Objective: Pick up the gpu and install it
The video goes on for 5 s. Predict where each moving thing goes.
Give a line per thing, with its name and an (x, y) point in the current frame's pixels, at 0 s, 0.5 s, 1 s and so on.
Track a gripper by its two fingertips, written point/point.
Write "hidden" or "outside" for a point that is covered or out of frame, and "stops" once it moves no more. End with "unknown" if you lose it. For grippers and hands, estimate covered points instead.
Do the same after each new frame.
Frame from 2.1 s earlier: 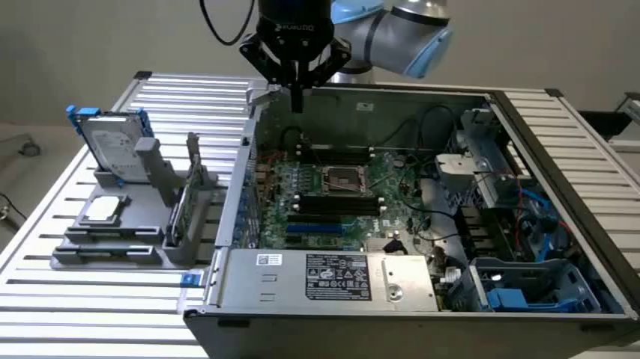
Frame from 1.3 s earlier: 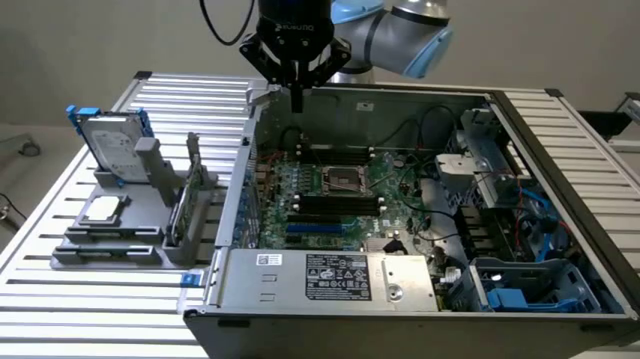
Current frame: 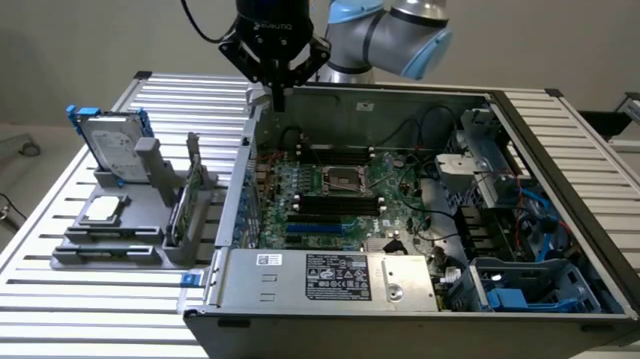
gripper: (280, 108)/(279, 108) (263, 107)/(262, 107) (244, 107)/(244, 107) (227, 107)/(227, 107) (211, 110)/(210, 110) (205, 113)/(204, 113) (203, 114)/(203, 114) (198, 117)/(197, 117) (193, 119)/(193, 119) (183, 122)/(183, 122) (174, 126)/(174, 126)

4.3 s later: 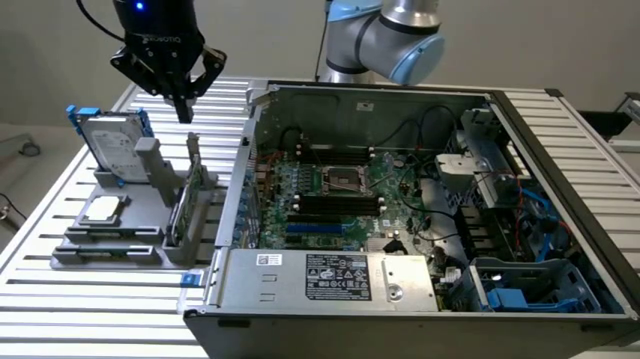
gripper: (188, 121)/(187, 121) (177, 124)/(177, 124) (172, 128)/(172, 128) (169, 132)/(168, 132) (169, 132)/(168, 132) (169, 132)/(168, 132) (170, 132)/(167, 132) (177, 136)/(161, 136) (179, 143)/(160, 144) (180, 153)/(160, 153) (180, 161)/(160, 161)

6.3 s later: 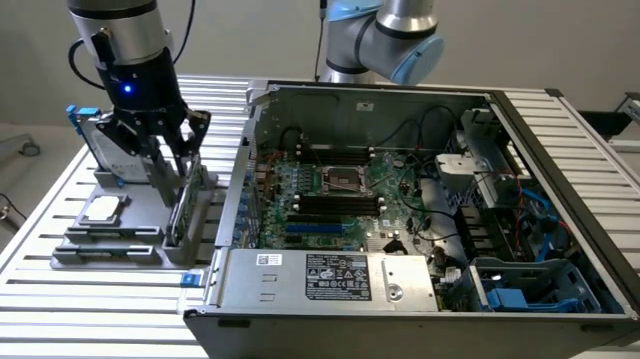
gripper: (184, 174)/(165, 175) (186, 179)/(168, 179) (188, 183)/(170, 183) (190, 187)/(172, 187) (191, 191)/(173, 191) (193, 195)/(175, 195) stops

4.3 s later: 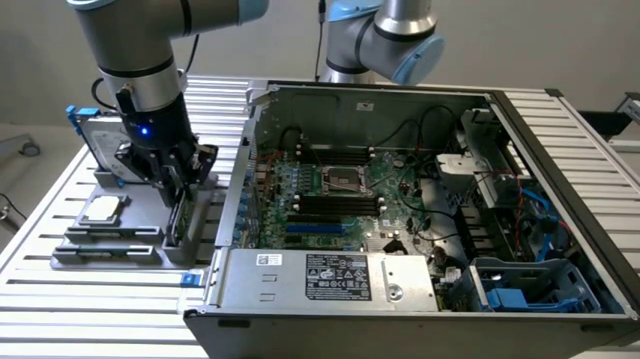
graphics card: (185, 200) (183, 200) (183, 200) (182, 198) (180, 194) (177, 185) (175, 175) (175, 165) (182, 154) (195, 144) (207, 133)
gripper: (192, 197)/(175, 197) (190, 198)/(176, 197) (189, 198)/(178, 197) (189, 197)/(178, 197) (186, 189)/(175, 189) (182, 179)/(170, 178) (178, 168)/(166, 168) (178, 156)/(166, 156) (185, 144)/(172, 144) (196, 132)/(182, 131) (209, 118)/(195, 118)

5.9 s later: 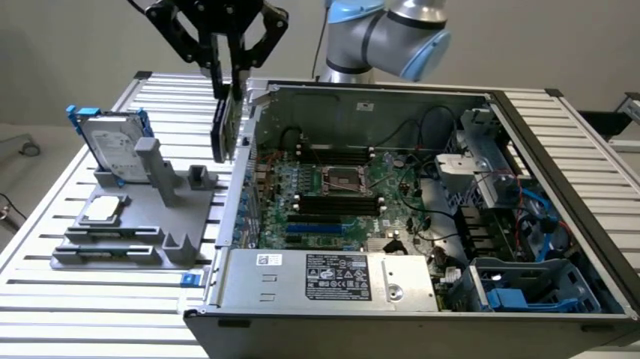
graphics card: (229, 115) (247, 117) (265, 120) (286, 127) (307, 134) (326, 142) (335, 145) (344, 149) stops
gripper: (237, 97)/(222, 96) (257, 97)/(242, 96) (276, 99)/(262, 99) (296, 106)/(282, 105) (314, 112)/(301, 111) (332, 118)/(319, 118) (348, 125)/(335, 125) (353, 130)/(340, 129) stops

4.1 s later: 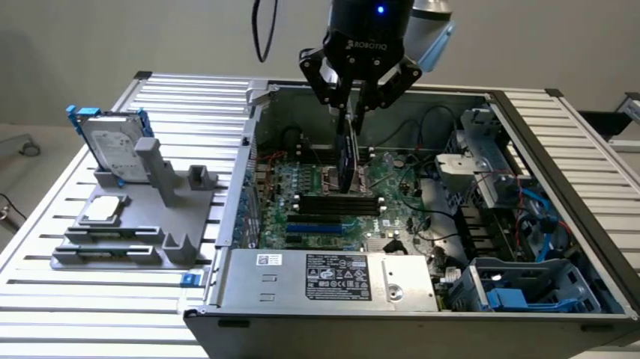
gripper: (353, 130)/(340, 129) (353, 130)/(340, 129) (353, 131)/(340, 131) (353, 134)/(340, 134) (353, 137)/(341, 138) (352, 139)/(341, 141) (352, 140)/(341, 143) (353, 140)/(342, 144) stops

